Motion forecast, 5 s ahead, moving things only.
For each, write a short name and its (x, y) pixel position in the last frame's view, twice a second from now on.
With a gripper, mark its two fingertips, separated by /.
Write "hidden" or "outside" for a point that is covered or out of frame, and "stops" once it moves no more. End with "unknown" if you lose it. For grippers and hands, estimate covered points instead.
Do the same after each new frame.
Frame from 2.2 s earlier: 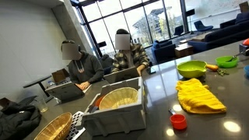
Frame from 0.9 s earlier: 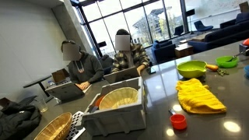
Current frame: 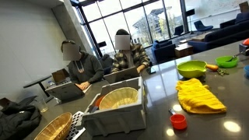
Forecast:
robot gripper: outside outside outside outside outside outside (235, 10)/(238, 11) (233, 21)/(236, 22) (226, 30)/(230, 32) (221, 33)/(224, 35) (221, 35)/(224, 36)

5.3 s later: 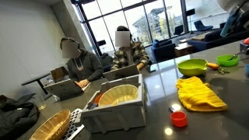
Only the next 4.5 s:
robot gripper: (221, 35)/(224, 36) (220, 34)/(223, 34) (221, 36)/(224, 36) (223, 38)/(226, 39) (225, 40)/(228, 41) (227, 41)/(230, 43) (226, 43)/(230, 45) (223, 45)/(229, 46) (221, 47)/(228, 47) (221, 46)/(225, 46)

